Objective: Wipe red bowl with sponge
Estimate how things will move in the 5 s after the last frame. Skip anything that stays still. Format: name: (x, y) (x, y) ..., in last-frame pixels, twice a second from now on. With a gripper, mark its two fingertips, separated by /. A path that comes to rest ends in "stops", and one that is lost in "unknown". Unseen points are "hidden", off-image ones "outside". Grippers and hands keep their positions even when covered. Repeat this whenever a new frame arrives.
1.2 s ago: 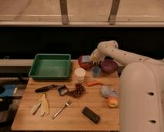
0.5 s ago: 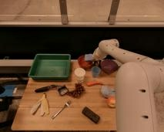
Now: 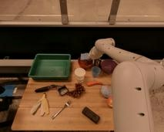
blue sponge: (85, 56) (86, 58) (88, 59) (86, 58) (86, 58) (88, 59) (87, 57) (84, 58) (84, 59) (87, 58) (85, 56)
robot's right gripper: (92, 58)/(93, 58) (93, 60)/(94, 61) (95, 61)/(96, 61) (93, 59)/(93, 60) (92, 62)/(93, 62) (95, 62)/(96, 62) (93, 59)/(94, 59) (90, 59)/(91, 60) (92, 62)/(92, 62) (94, 59)/(95, 60) (92, 57)/(93, 57)

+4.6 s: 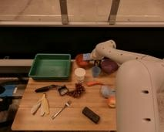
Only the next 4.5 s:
blue sponge: (87, 57) (84, 56) (86, 59) (86, 57) (86, 56) (83, 56) (85, 57) (84, 56) (82, 56) (84, 57)
robot's right gripper: (94, 58)/(95, 59) (92, 58)/(93, 58) (94, 60)/(95, 61) (95, 59)/(96, 59) (93, 57)/(94, 57) (89, 57)/(90, 57) (91, 59)/(92, 59) (92, 57)/(93, 57) (89, 57)/(90, 57) (92, 59)/(93, 59)

